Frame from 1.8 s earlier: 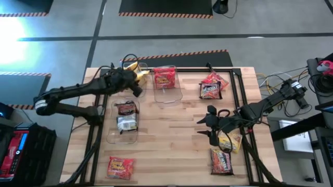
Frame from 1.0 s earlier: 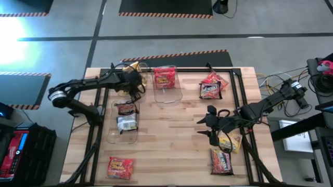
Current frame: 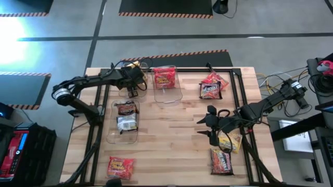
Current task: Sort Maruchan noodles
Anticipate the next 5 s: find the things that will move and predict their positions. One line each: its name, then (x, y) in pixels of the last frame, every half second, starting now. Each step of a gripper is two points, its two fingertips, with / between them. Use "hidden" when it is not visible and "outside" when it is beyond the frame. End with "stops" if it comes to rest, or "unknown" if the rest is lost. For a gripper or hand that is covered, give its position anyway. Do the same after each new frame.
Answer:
red noodle packet: (120, 168) (120, 168) (120, 168) (120, 168) (120, 168) (120, 168) (120, 168) (120, 168) (125, 167) (132, 166) (137, 166)
robot's left gripper: (132, 79)/(133, 84) (136, 75)/(137, 80) (135, 74)/(136, 79) (134, 68)/(135, 73) (141, 76)/(144, 81) (151, 130)/(151, 137) (132, 160)/(134, 166) (121, 169)/(124, 175) (134, 167)/(137, 173) (137, 167)/(139, 174) (130, 167)/(134, 173)

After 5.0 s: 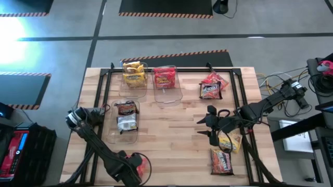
red noodle packet: (136, 166) (153, 157) (170, 143) (170, 140) stops
robot's left gripper: (130, 167)/(133, 174) (145, 163)/(148, 170) (164, 142)/(167, 148) (167, 141)/(169, 147) (152, 142)/(157, 148) (158, 143)/(162, 148) (147, 138)/(151, 143) (158, 143)/(162, 148) (166, 150)/(170, 154) (162, 152)/(166, 153) (158, 146)/(163, 147)
robot's right gripper: (197, 132)/(197, 124) (197, 132)/(197, 124) (197, 132)/(197, 124) (197, 132)/(197, 124) (197, 132)/(197, 124) (195, 128)/(195, 120) (193, 128)/(193, 120) (193, 129)/(195, 123) (189, 136)/(191, 130) (183, 137)/(183, 131) (175, 140)/(175, 134)

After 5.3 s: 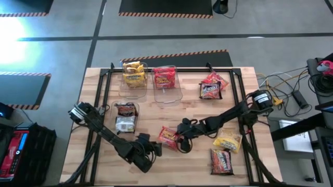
red noodle packet: (171, 138) (171, 140) (172, 140) (173, 142) (176, 146) (178, 146) (178, 146) (179, 146) stops
robot's left gripper: (157, 142)/(162, 144) (156, 139)/(161, 140) (156, 138)/(161, 140) (160, 142)/(164, 144) (162, 147)/(167, 148) (162, 146)/(167, 148) (163, 145)/(168, 147) (166, 143)/(170, 146) (173, 147)/(176, 151) (175, 146)/(178, 150) (175, 146)/(178, 149)
robot's right gripper: (175, 141)/(175, 134) (177, 145)/(177, 139) (177, 145)/(178, 141) (180, 147)/(180, 144) (184, 150)/(184, 147) (185, 153)/(185, 151) (185, 155)/(185, 153) (186, 154)/(186, 152) (187, 152)/(187, 150) stops

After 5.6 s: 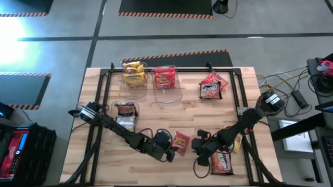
red noodle packet: (181, 143) (179, 129) (166, 110) (164, 100) (165, 93) (166, 87) (168, 83) (169, 79) (168, 80) (168, 83) (167, 86)
robot's left gripper: (175, 144)/(178, 147) (174, 131)/(177, 134) (164, 111)/(167, 116) (149, 100)/(151, 104) (153, 92)/(155, 96) (161, 88)/(162, 92) (159, 78)/(161, 82) (165, 79)/(167, 83) (164, 78)/(166, 84) (161, 78)/(163, 84) (159, 79)/(161, 84)

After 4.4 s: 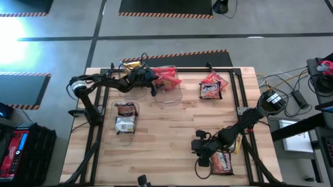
red noodle packet: (168, 83) (168, 86) (166, 88) (167, 88) (167, 93) (167, 96) (167, 93) (167, 92) (167, 96) stops
robot's left gripper: (162, 79)/(164, 84) (159, 78)/(161, 84) (160, 80)/(163, 86) (162, 72)/(165, 77) (168, 93)/(169, 99) (167, 95)/(168, 101) (165, 92)/(167, 98) (164, 80)/(167, 86) (167, 88)/(169, 94) (172, 110)/(172, 117) (174, 139)/(174, 148)

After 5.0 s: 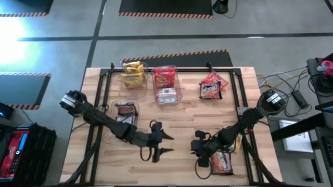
yellow noodle packet: (228, 141) (228, 141) (228, 141) (228, 141) (228, 141) (227, 144) (197, 137) (187, 132) stops
red and black noodle packet: (222, 162) (222, 162) (222, 162) (222, 162) (222, 162) (220, 164) (215, 169) stops
robot's left gripper: (174, 139)/(174, 148) (177, 141)/(178, 150) (178, 143)/(179, 152) (177, 143)/(178, 152) (177, 142)/(178, 151) (177, 141)/(178, 150) (177, 141)/(178, 150) (174, 138)/(176, 145) (171, 127)/(175, 132) (173, 126)/(176, 130) (176, 126)/(180, 130)
robot's right gripper: (191, 154)/(191, 151) (187, 156)/(187, 154) (183, 154)/(183, 152) (190, 152)/(191, 151) (229, 139)/(230, 137) (231, 145)/(232, 143) (202, 139)/(202, 138) (190, 137)/(191, 136) (194, 139)/(195, 137) stops

